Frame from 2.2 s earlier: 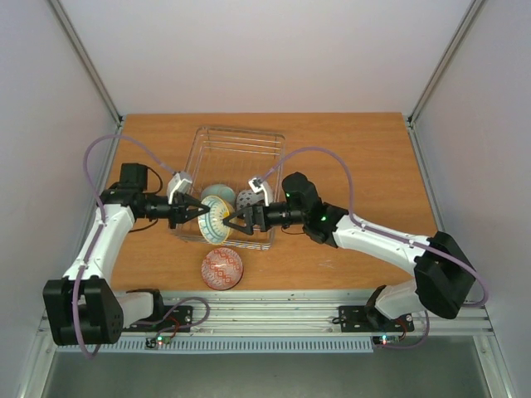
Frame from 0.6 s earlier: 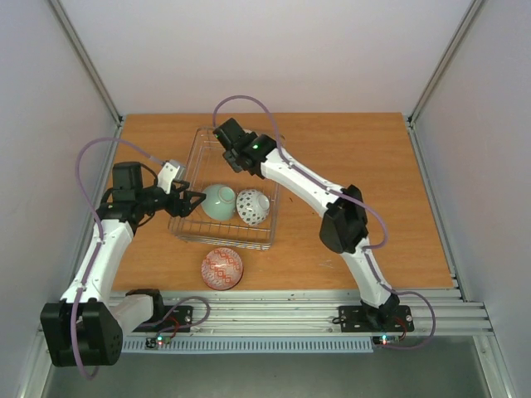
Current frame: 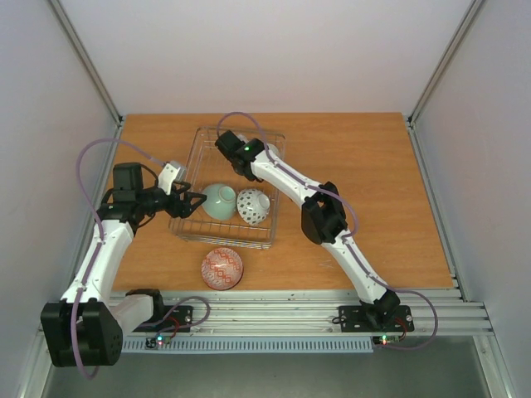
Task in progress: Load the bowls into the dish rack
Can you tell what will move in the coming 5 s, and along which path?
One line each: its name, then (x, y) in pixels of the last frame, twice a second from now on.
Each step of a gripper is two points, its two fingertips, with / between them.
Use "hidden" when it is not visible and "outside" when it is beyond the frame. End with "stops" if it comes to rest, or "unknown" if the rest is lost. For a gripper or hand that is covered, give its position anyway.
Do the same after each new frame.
robot's right gripper: (263, 168)/(263, 149) (263, 169)/(263, 149) (257, 179)/(260, 152) (256, 171)/(266, 143) (252, 218)/(254, 206) (246, 246)/(247, 237) (244, 249)/(246, 238) (245, 256)/(246, 244) (237, 264)/(238, 251) stops

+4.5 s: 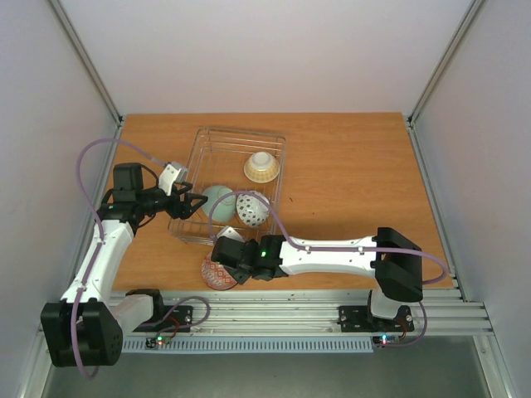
blue zigzag bowl with red patterned interior: (222, 269) (222, 271) (222, 274) (230, 258) (235, 220) (223, 202) (214, 201) (208, 204) (208, 209) (208, 215) (207, 216)
robot's left gripper: (192, 184)/(207, 197) (192, 184)/(207, 197) (192, 184)/(207, 197) (193, 184)/(207, 198) (197, 188)/(209, 202) (200, 192)/(211, 208) (199, 192)/(210, 206) (200, 198)/(201, 198) (205, 199)/(206, 200) (207, 205)/(207, 206) (206, 205)/(206, 207)
robot's right gripper: (238, 264)/(238, 252) (240, 262)/(241, 254) (235, 258)/(235, 257) (247, 246)/(247, 246) (254, 206)/(254, 205) (239, 182)/(239, 182) (230, 186)/(230, 186) (217, 196)/(218, 192) (227, 213)/(236, 183) (222, 224)/(226, 190) (217, 225)/(217, 203)

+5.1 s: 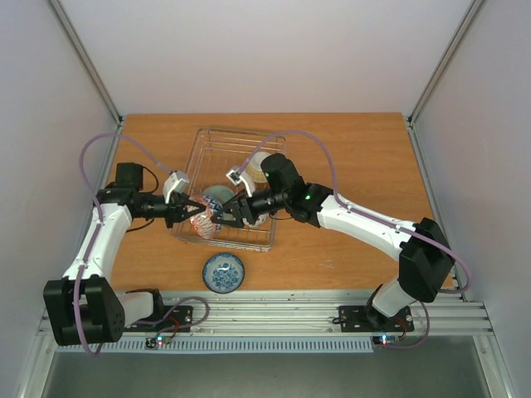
blue zigzag bowl with red patterned interior: (207, 216) (209, 218) (219, 184) (234, 135) hidden hidden hidden (226, 160) stops
robot's left gripper: (205, 205)/(206, 206) (205, 200)/(208, 208) (197, 187)/(206, 201) (192, 185)/(204, 196) stops
robot's right gripper: (218, 225)/(217, 203) (218, 226)/(218, 204) (217, 211)/(220, 188) (231, 156)/(236, 135) (235, 159)/(236, 139) (235, 165)/(234, 146) (233, 167)/(233, 146) (233, 175)/(233, 149) (232, 166)/(238, 138) (245, 222)/(248, 208) (248, 259)/(250, 248)

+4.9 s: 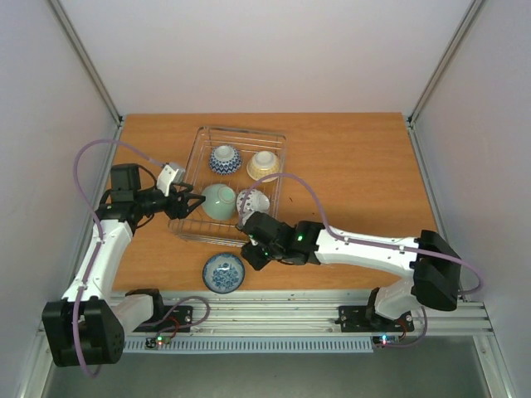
blue and white floral bowl: (223, 273) (223, 273) (226, 273) (230, 276) (225, 252) (219, 225) (218, 220) (217, 216) stops
robot's left gripper: (193, 186)/(204, 197) (193, 186)/(204, 197) (193, 186)/(204, 197) (193, 186)/(204, 197) (197, 192)/(207, 204) (202, 197)/(208, 211) (202, 199)/(208, 211) (204, 201)/(205, 203) stops
robot's right gripper: (246, 256)/(248, 244) (246, 269)/(248, 258) (243, 269)/(244, 265) (244, 266)/(244, 265) (238, 237)/(239, 236) (234, 210)/(234, 210) (231, 201)/(231, 200) (232, 200)/(232, 200) (228, 198)/(229, 193) (243, 200)/(253, 176) (229, 226)/(240, 199)

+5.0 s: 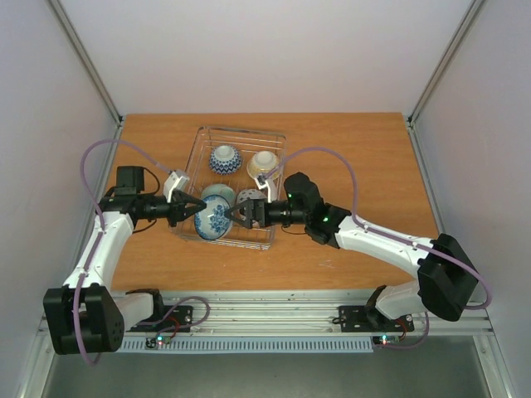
blue and white floral bowl: (214, 217) (214, 218) (214, 219) (216, 206) (218, 191) (219, 177) hidden hidden hidden hidden hidden
robot's left gripper: (205, 203)/(206, 204) (206, 204)/(206, 204) (206, 204)/(206, 204) (205, 203)/(206, 204) (196, 189)/(206, 201) (192, 186)/(205, 198) stops
robot's right gripper: (229, 226)/(239, 199) (225, 228)/(234, 205) (222, 228)/(229, 208) (222, 227)/(227, 212) (221, 216)/(228, 198) (219, 183)/(227, 162) (219, 169)/(223, 149) (232, 173)/(233, 153) (239, 179)/(238, 159) (243, 176)/(241, 156) (243, 174)/(241, 155)

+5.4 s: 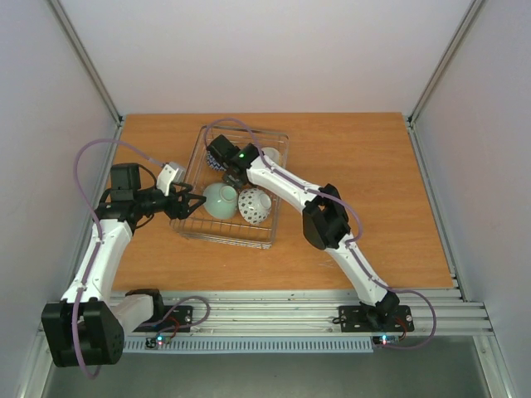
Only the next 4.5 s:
robot's left gripper: (192, 186)/(205, 198) (192, 186)/(205, 198) (192, 185)/(205, 198) (192, 185)/(205, 198) (192, 185)/(205, 198) (191, 185)/(204, 197) (180, 180)/(197, 190) (171, 177)/(192, 185) (164, 180)/(190, 186) (133, 178)/(165, 177)
robot's right gripper: (247, 179)/(245, 151) (245, 180)/(244, 152) (244, 182)/(243, 153) (244, 183)/(244, 154) (243, 184)/(243, 155) (249, 174)/(254, 144) (270, 180)/(282, 152) (293, 206)/(310, 179) (297, 214)/(316, 189) (299, 214)/(319, 189)

